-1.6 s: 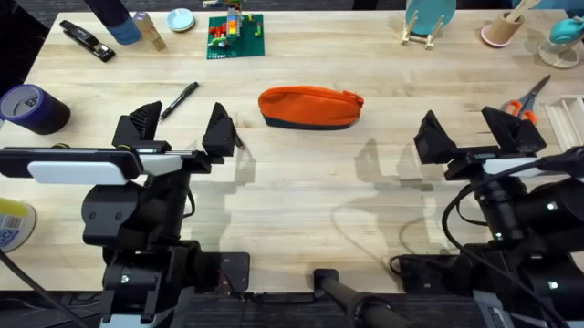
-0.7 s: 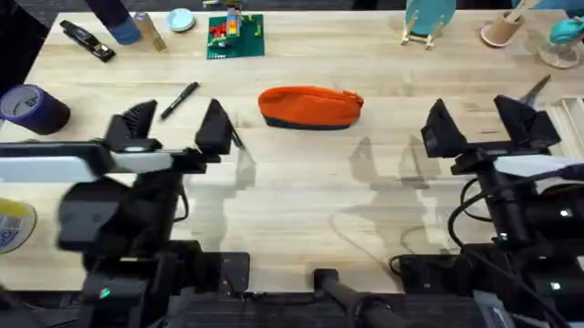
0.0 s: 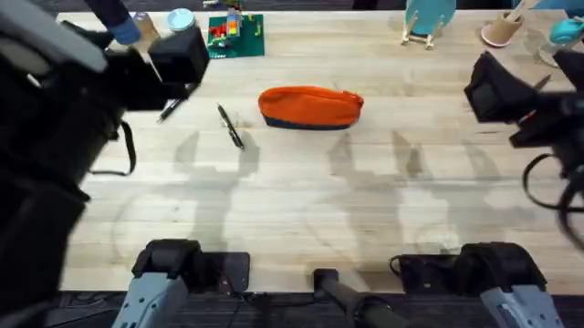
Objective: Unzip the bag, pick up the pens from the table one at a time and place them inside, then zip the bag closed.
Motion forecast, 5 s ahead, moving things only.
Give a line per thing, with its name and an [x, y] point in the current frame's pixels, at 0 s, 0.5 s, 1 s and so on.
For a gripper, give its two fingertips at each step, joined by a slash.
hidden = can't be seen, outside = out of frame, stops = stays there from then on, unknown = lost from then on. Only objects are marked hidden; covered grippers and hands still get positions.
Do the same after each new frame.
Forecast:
left gripper: [111, 35]/[194, 26] [165, 30]/[209, 32] [219, 26]/[224, 38] [228, 28]/[234, 42] [229, 28]/[235, 42] [234, 36]/[239, 55] [246, 52]/[251, 77] [259, 67]/[263, 100] [270, 78]/[274, 109] [281, 86]/[283, 108] [281, 88]/[284, 102]
right gripper: [486, 52]/[557, 53] [465, 53]/[504, 41] [444, 55]/[452, 29] stops

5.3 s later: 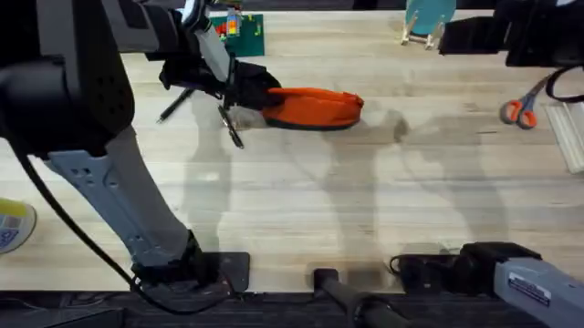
right gripper: [440, 52]/[447, 26] [405, 55]/[419, 38] [394, 66]/[429, 38] [389, 78]/[421, 46] [384, 89]/[408, 51] [372, 101]/[389, 67] [362, 109]/[374, 78] [357, 111]/[366, 83] [354, 107]/[363, 81] [353, 107]/[360, 84] [351, 107]/[358, 87]

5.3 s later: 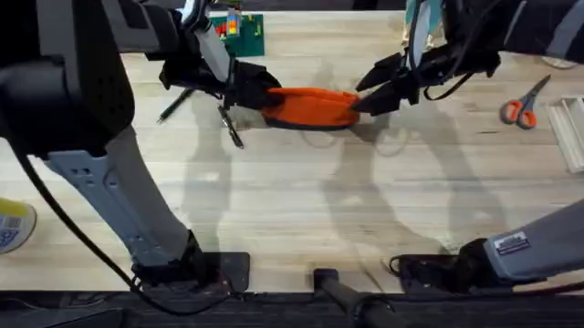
right gripper: [350, 108]/[356, 89] [352, 103]/[356, 91] [353, 99]/[356, 92] [355, 87]/[357, 83] [356, 78]/[357, 74] [348, 80]/[350, 77] [338, 83]/[340, 80] [324, 85]/[327, 82] [312, 85]/[315, 82] [299, 83]/[301, 79] [282, 82]/[284, 79]

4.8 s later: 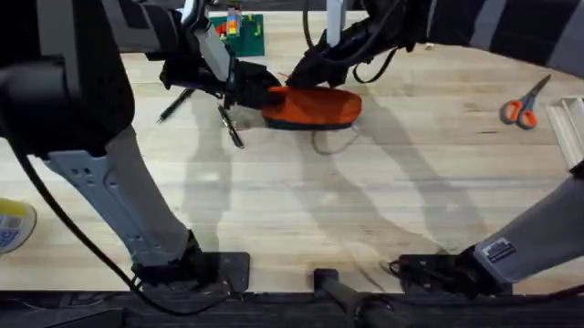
left gripper: [281, 87]/[284, 98] [281, 87]/[284, 98] [281, 87]/[284, 98] [281, 87]/[284, 98] [281, 87]/[284, 98] [281, 83]/[284, 101] [279, 65]/[284, 107] [270, 48]/[274, 85] [266, 34]/[270, 67] [271, 27]/[273, 55] [287, 30]/[283, 57]
right gripper: [286, 84]/[288, 80] [276, 80]/[278, 77] [269, 81]/[272, 77] [264, 88]/[270, 77] [263, 93]/[275, 69] [268, 85]/[287, 59] [274, 70]/[292, 47] [278, 55]/[292, 38] [291, 49]/[302, 33] [316, 54]/[327, 36] [336, 64]/[347, 48]

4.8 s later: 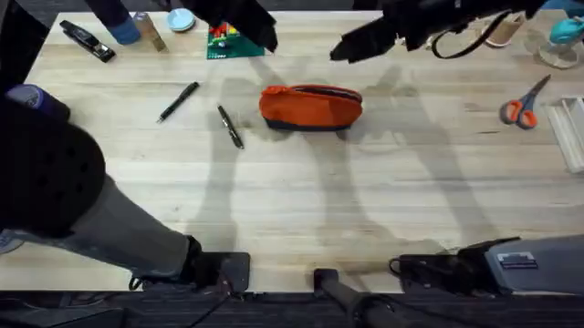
left gripper: [275, 22]/[275, 48] [306, 42]/[295, 70] [302, 92]/[288, 115] [299, 106]/[285, 129] [297, 113]/[283, 136] stops
right gripper: [330, 57]/[342, 38] [345, 74]/[353, 62] [349, 77]/[358, 67] [357, 77]/[362, 71] [359, 79]/[362, 74] [354, 87]/[356, 81] [349, 94]/[350, 88] [345, 102]/[345, 93] [343, 110]/[343, 90] [342, 118]/[341, 87] [346, 114]/[346, 80]

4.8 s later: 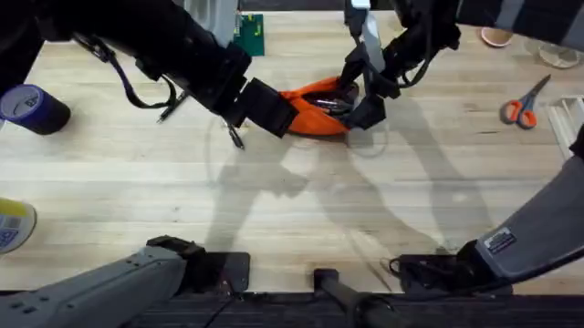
left gripper: [297, 113]/[283, 136] [296, 113]/[282, 135] [295, 112]/[281, 135] [285, 106]/[271, 128] [259, 89]/[248, 112] [233, 76]/[224, 98] [202, 74]/[193, 90] [191, 78]/[188, 93] [187, 88]/[197, 105] [181, 93]/[190, 106] [181, 96]/[185, 103]
right gripper: [341, 123]/[339, 86] [353, 100]/[356, 72] [365, 77]/[372, 58] [379, 66]/[388, 51] [396, 72]/[403, 57] [409, 77]/[415, 61] stops

